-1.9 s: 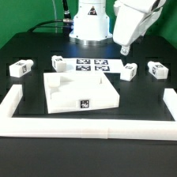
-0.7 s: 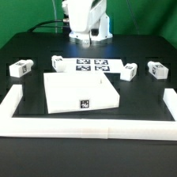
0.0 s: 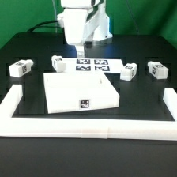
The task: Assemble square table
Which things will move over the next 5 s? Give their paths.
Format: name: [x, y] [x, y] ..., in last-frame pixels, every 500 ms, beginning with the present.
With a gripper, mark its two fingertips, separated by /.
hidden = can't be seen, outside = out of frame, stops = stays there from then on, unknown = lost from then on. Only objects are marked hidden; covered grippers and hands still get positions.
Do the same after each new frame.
white square tabletop: [80, 91] [80, 91] [80, 91] [79, 91] [76, 89] [72, 88] [85, 91] [109, 96] [136, 100] [136, 103] [136, 105]
gripper: [81, 57]/[86, 50] [76, 67]/[73, 62] [77, 72]/[75, 66] [77, 82]/[77, 75] [77, 79]/[77, 78] [76, 79]/[77, 78] [89, 80]/[89, 80] [115, 87]/[115, 86] [130, 89]/[130, 88] [134, 92]/[134, 91] [135, 94]/[133, 92]

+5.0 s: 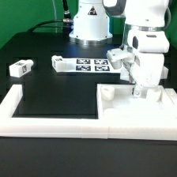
gripper: [135, 94]/[133, 92] [138, 98]/[131, 89] [138, 98]/[131, 88] [150, 77]/[150, 70] [165, 66]/[175, 61] [161, 66]/outside [159, 65]/[175, 62] [156, 64]/[174, 62] [158, 66]/[175, 66] [158, 67]/[175, 68] [157, 70]/[175, 70]

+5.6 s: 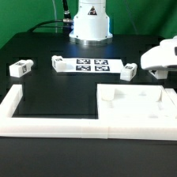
white table leg: [158, 70] [158, 67] [159, 61] [160, 56] [163, 52] [165, 47] [166, 57] [168, 67] [170, 78] [171, 88] [172, 92]
gripper: [154, 71]/[173, 72] [159, 71]/[168, 71] [159, 71]/[168, 71] [156, 49]/[167, 49] [159, 49]/[171, 49] [163, 37]/[175, 36] [162, 43]/[175, 42] [166, 50]/outside [166, 59]/outside [165, 75]/outside [168, 76]/outside

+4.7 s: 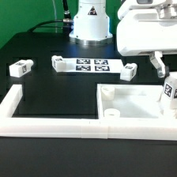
white table leg: [171, 92] [173, 89] [173, 86] [170, 90] [170, 94] [170, 97] stops
gripper: [168, 76]/outside [170, 74]/outside [170, 69]/outside [166, 75]/outside [167, 80]/outside [165, 84]/outside [157, 84]/outside [157, 84]/outside [155, 89]/outside [160, 90]/outside [167, 90]/outside

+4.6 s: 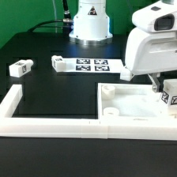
gripper: [161, 91]/outside [169, 90]/outside [167, 89]/outside [168, 88]/outside [166, 89]/outside [159, 92]/outside [158, 97]/outside [165, 95]/outside [164, 94]/outside [170, 93]/[175, 98] [169, 91]/outside

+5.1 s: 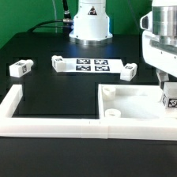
gripper: [167, 91]/outside [160, 94]/outside [161, 95]/outside [165, 94]/outside [170, 93]/[175, 99] [164, 91]/outside [157, 93]/outside [158, 96]/outside [165, 96]/outside [166, 95]/outside [170, 95]/[175, 101]

